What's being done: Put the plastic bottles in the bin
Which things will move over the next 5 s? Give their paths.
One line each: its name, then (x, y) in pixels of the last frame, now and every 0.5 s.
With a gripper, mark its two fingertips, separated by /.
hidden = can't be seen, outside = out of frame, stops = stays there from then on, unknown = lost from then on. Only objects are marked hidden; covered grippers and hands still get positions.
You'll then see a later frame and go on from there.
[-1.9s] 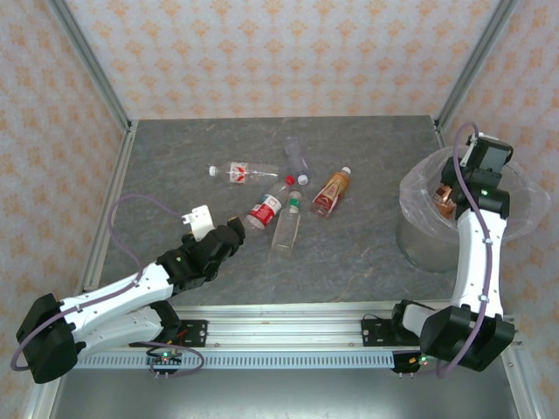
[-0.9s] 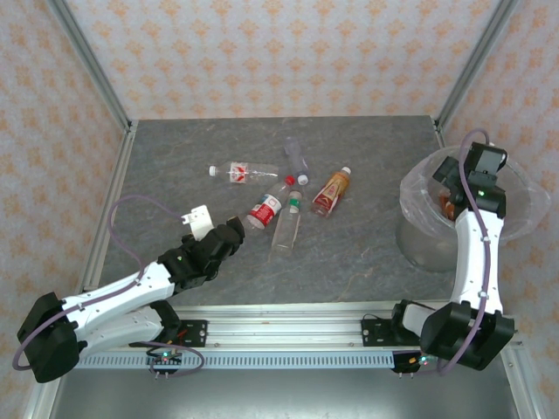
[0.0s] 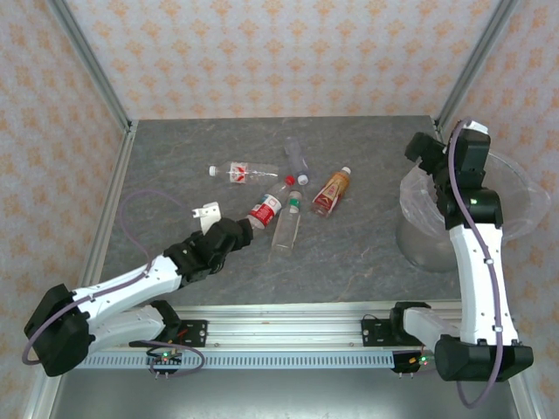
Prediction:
red-capped bottle with red label: (268, 205) (268, 205) (268, 205) (268, 205) (270, 205) (270, 205) (265, 203) (266, 200) (272, 193) (294, 195) (304, 199)
robot's left gripper: (212, 231)/(243, 223) (224, 223)/(255, 224) (226, 219)/(256, 226) (235, 213)/(264, 224) (244, 216)/(270, 227) (248, 216)/(269, 226) (247, 217)/(264, 225) (247, 217)/(263, 223) (252, 213)/(267, 219) (280, 215)/(294, 221) (293, 218)/(306, 224)
robot's right gripper: (422, 141)/(457, 158) (361, 138)/(398, 141) (333, 156)/(367, 155) (333, 159)/(366, 160) (332, 160)/(366, 161) (332, 161)/(366, 163) (333, 162)/(367, 164) (333, 162)/(366, 164) (330, 162)/(362, 166) (315, 158)/(341, 166) (313, 163)/(333, 170)

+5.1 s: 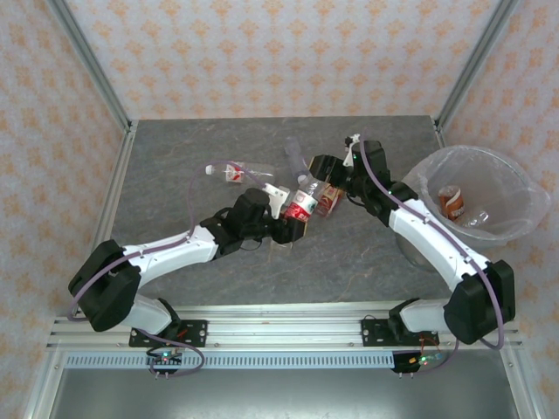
red-capped bottle with red label: (305, 200) (304, 201) (303, 201) (307, 202) (314, 199) (326, 192) (347, 183) (382, 170) (418, 157) (453, 158) (474, 168)
brown labelled bottle: (452, 203) (452, 203) (452, 203) (452, 203) (452, 203) (452, 203) (452, 203) hidden hidden hidden (466, 206)
grey bin with plastic liner: (470, 208) (470, 208) (470, 208) (470, 208) (470, 208) (470, 208) (470, 208) (470, 208) (470, 208) (487, 210) (486, 210)
robot's left gripper: (293, 219)/(305, 225) (292, 221)/(304, 227) (292, 220)/(304, 226) (289, 219)/(310, 231) (278, 209)/(301, 222) (230, 196)/(263, 197) (206, 208)/(238, 199) (190, 218)/(221, 206) stops
robot's right gripper: (314, 164)/(331, 170) (316, 167)/(325, 172) (319, 168)/(323, 170) (320, 168)/(324, 169) (327, 164)/(331, 165) (343, 155)/(348, 156) (374, 148)/(379, 149) (410, 135)/(416, 136) (445, 118)/(453, 120) (496, 112)/(504, 115) (513, 115)/(521, 118)

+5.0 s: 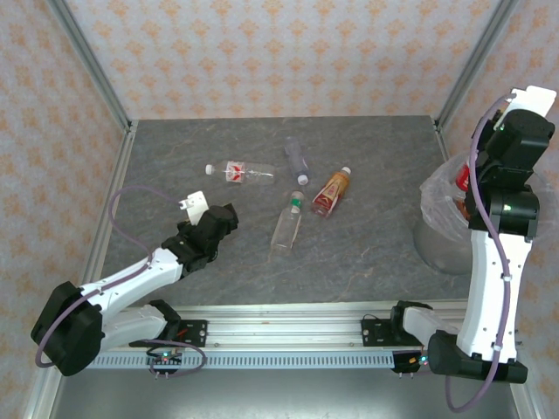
red-capped bottle with red label: (474, 168) (458, 179) (452, 188) (463, 204) (459, 214) stops
brown labelled bottle: (466, 206) hidden (449, 210) stops
grey bin with plastic liner: (486, 210) (481, 212) (466, 214) stops
robot's right gripper: (512, 115)/(520, 117) (473, 137)/(480, 138) (474, 141)/(481, 142) (480, 166)/(507, 172) (463, 157)/(502, 167) (391, 138)/(433, 142) (317, 158)/(353, 153) (304, 178)/(335, 180) (319, 178)/(347, 189) (320, 188)/(344, 199) (322, 190)/(337, 199)

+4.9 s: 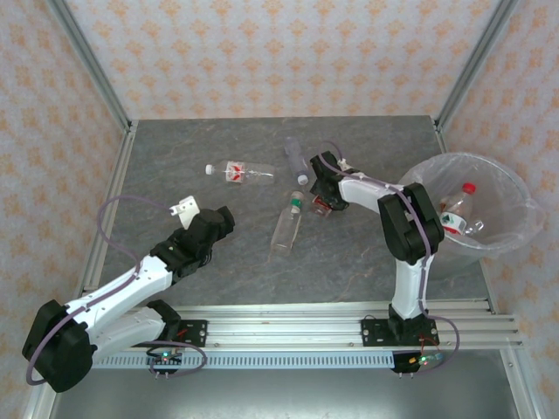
gold and red labelled tea bottle: (329, 193) (333, 192) (337, 184) (337, 167) (348, 157) (368, 151) (388, 146) (444, 145) (471, 163) (452, 181) (444, 194)
robot's left gripper: (193, 226)/(222, 212) (193, 226)/(222, 212) (195, 227)/(224, 214) (198, 226)/(226, 213) (213, 220)/(241, 209) (224, 219)/(252, 211) (231, 215)/(259, 209) (232, 214)/(260, 208) (238, 213)/(265, 208) (241, 214)/(269, 211) (253, 215)/(282, 216)
robot's right gripper: (321, 190)/(338, 199) (325, 191)/(340, 199) (328, 183)/(343, 190) (325, 167)/(341, 172) (331, 160)/(348, 163) (347, 153)/(366, 153) (375, 150)/(398, 151) (437, 146)/(461, 155) (467, 161)/(488, 175) (442, 173)/(465, 188) (439, 171)/(467, 190)

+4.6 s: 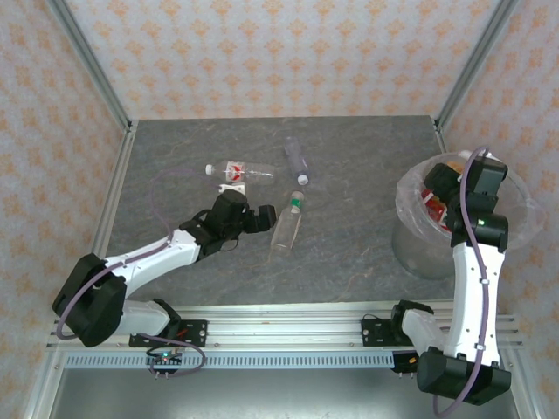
gold and red labelled tea bottle: (446, 184) (443, 197) (439, 209) hidden hidden hidden hidden hidden hidden hidden (434, 212)
square clear bottle with green neck band: (286, 224) (286, 224) (286, 224) (287, 224) (288, 224) (290, 224) (292, 220) (292, 208) (289, 199) (286, 197) (284, 195)
robot's left gripper: (243, 214)/(271, 212) (255, 216)/(284, 217) (263, 221)/(294, 227) (265, 228)/(296, 235) (269, 236)/(297, 245) (274, 240)/(294, 246) (278, 239)/(295, 245) (278, 229)/(296, 235) (273, 223)/(290, 229) (274, 215)/(289, 222) (274, 217)/(289, 224)
robot's right gripper: (440, 173)/(464, 189) (438, 170)/(466, 190) (423, 160)/(453, 180) (389, 152)/(419, 166) (367, 155)/(400, 165) (368, 154)/(400, 164) (368, 151)/(400, 160) (353, 148)/(385, 157) (318, 154)/(346, 160) (283, 162)/(303, 167) (278, 165)/(286, 168)

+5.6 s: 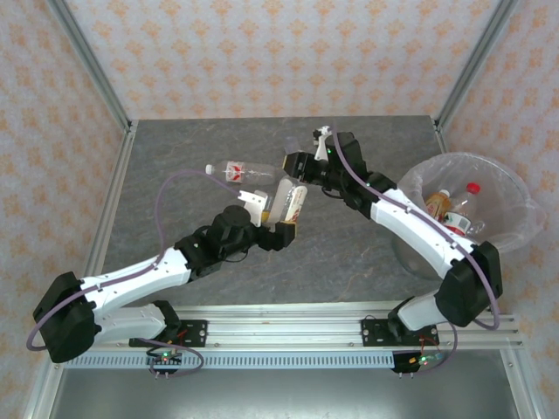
square clear bottle with green neck band: (290, 192) (312, 182) (347, 174) (383, 166) (442, 171) (469, 189) (472, 206) (475, 210) stops
robot's left gripper: (269, 214)/(294, 223) (253, 202)/(282, 208) (216, 202)/(247, 194) (201, 212)/(231, 200) (193, 215)/(222, 200) (190, 217)/(219, 202) (192, 219)/(221, 204) (191, 220)/(220, 205) (191, 212)/(219, 196) (193, 185)/(219, 167) (189, 169)/(210, 147)
robot's right gripper: (286, 162)/(295, 164) (311, 148)/(322, 149) (345, 141)/(359, 142) (390, 128)/(406, 130) (466, 123)/(484, 129) (486, 151)/(503, 157) (489, 175)/(514, 181) (468, 166)/(509, 174) (420, 150)/(460, 157) (357, 140)/(395, 144) (335, 140)/(370, 143)

